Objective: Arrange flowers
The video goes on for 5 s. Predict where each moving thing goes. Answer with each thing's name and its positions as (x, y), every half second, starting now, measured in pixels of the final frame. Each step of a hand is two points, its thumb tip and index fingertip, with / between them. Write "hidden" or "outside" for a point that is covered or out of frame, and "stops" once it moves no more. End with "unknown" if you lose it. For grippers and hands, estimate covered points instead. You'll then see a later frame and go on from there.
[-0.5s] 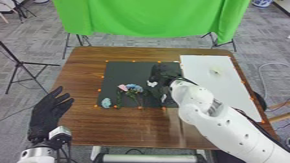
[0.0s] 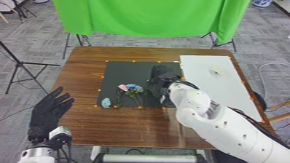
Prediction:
large white flower: (217, 72) (217, 72) (217, 72) (217, 72) (217, 72) (217, 72) (217, 72) hidden hidden hidden (179, 85)
right hand: (148, 87)/(148, 81) (147, 88)/(148, 82) (147, 89)/(149, 82) (145, 88)/(148, 82) (167, 78)/(169, 69) (197, 69)/(200, 60) (217, 65)/(220, 58) (216, 68)/(219, 62) (214, 71)/(217, 66) (197, 78)/(199, 72) (177, 86)/(179, 79)

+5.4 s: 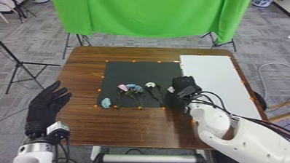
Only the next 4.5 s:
large white flower: (175, 91) (171, 94) (168, 96) stops
right hand: (173, 92)/(174, 85) (171, 96)/(171, 88) (168, 98)/(170, 90) (172, 87)/(175, 78) (176, 76)/(180, 67) (193, 71)/(193, 70) (210, 66)/(207, 73) (214, 65)/(210, 75) (209, 67)/(205, 77) (204, 68)/(200, 78)

